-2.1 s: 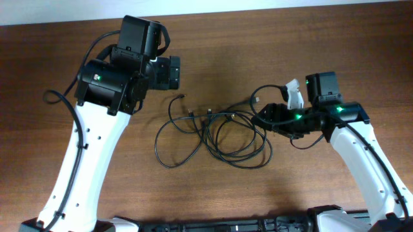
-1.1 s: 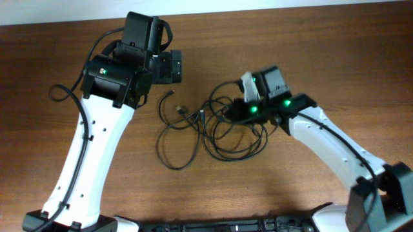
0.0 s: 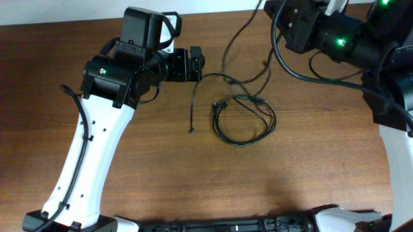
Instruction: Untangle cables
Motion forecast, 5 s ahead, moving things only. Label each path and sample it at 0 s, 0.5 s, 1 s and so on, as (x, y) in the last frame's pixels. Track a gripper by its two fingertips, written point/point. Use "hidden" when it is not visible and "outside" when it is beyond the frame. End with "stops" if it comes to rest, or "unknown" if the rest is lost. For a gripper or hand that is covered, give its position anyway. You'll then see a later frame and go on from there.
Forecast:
thin black cable: (250, 50) (287, 48) (355, 71) (404, 134) hidden hidden hidden hidden hidden hidden hidden
robot's left gripper: (168, 60)/(204, 61) (173, 62)/(208, 67) stops
robot's right gripper: (267, 7)/(267, 7) outside outside outside outside outside outside outside outside (364, 74)/(389, 87) (261, 93)/(286, 87)

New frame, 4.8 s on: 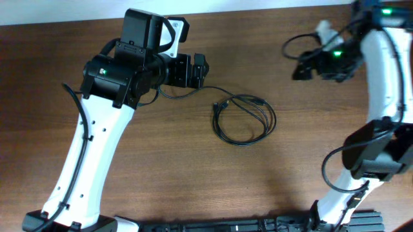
long black cable: (244, 121) (244, 121) (240, 123) (256, 76) (267, 73) (262, 72) (241, 67) (261, 72) (256, 72) stops
short black cable: (227, 106) (227, 106) (226, 108) (229, 90) stops
robot's left gripper: (174, 64)/(208, 68) (174, 64)/(208, 68) (174, 64)/(208, 68) (174, 64)/(208, 68) (174, 64)/(208, 68) (174, 64)/(208, 68) (174, 64)/(208, 68) (174, 65)/(208, 70) (216, 42)/(237, 61) (262, 19)/(273, 52) (264, 11)/(270, 26)
robot's right gripper: (294, 77)/(321, 77) (247, 121)/(270, 113) (253, 134)/(254, 134) (255, 60)/(255, 60) (288, 4)/(288, 4) outside outside outside outside outside outside

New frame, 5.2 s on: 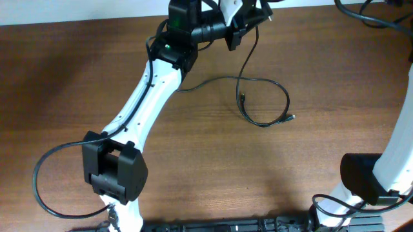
long black cable: (253, 75) (240, 71) (202, 92) (218, 106) (253, 59) (350, 78) (372, 98) (376, 110) (378, 123) (379, 131) (379, 131)
robot's left gripper: (268, 16)/(268, 16) (228, 2)/(228, 2) (231, 20)/(231, 20) (253, 34)/(249, 47) outside/(189, 33) (173, 30)/(193, 32) (182, 52)/(208, 64) (181, 56)/(207, 67) (181, 57)/(207, 68) (175, 61)/(202, 71) (136, 69)/(171, 76)
robot's right gripper: outside outside (238, 63)/(252, 31) (231, 51)/(231, 51) outside outside outside outside outside (341, 28)/(371, 34) (256, 56)/(278, 40)

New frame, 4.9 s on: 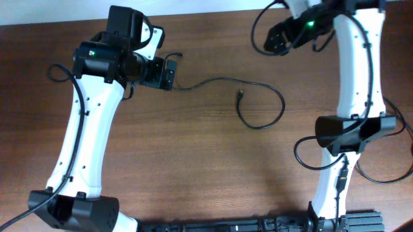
short black cable: (229, 93) (229, 93) (226, 97) (266, 50) (317, 42) (370, 44) (369, 53) (367, 63) stops
robot's right gripper: (264, 48)/(289, 34) (233, 82)/(247, 69) (228, 89)/(228, 89) (253, 17)/(254, 17) outside outside outside (393, 46)/(392, 70) (403, 21)/outside (309, 41)/(348, 49) (277, 51)/(316, 53)

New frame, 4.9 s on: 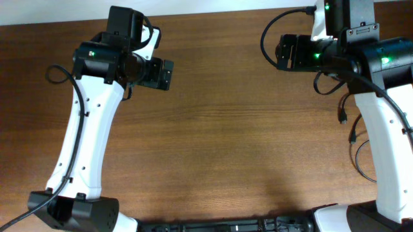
robot's left gripper: (133, 69)/(169, 76) (133, 69)/(169, 76) (126, 65)/(164, 73) (120, 45)/(162, 54) (120, 98)/(160, 105) (114, 118)/(153, 123) (105, 136)/(141, 134) (101, 139)/(136, 135) stops
robot's right gripper: (277, 52)/(316, 53) (277, 51)/(316, 53) (277, 52)/(316, 53) (277, 52)/(316, 54) (277, 52)/(316, 54) (277, 52)/(316, 54) (277, 52)/(316, 54) (277, 52)/(316, 54) (277, 52)/(316, 54) (274, 44)/(312, 45) (268, 85)/(299, 82)

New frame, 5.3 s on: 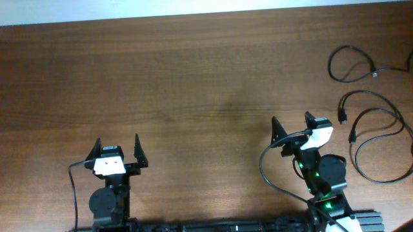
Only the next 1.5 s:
robot's right gripper: (275, 118)/(305, 113) (291, 126)/(324, 124) stops

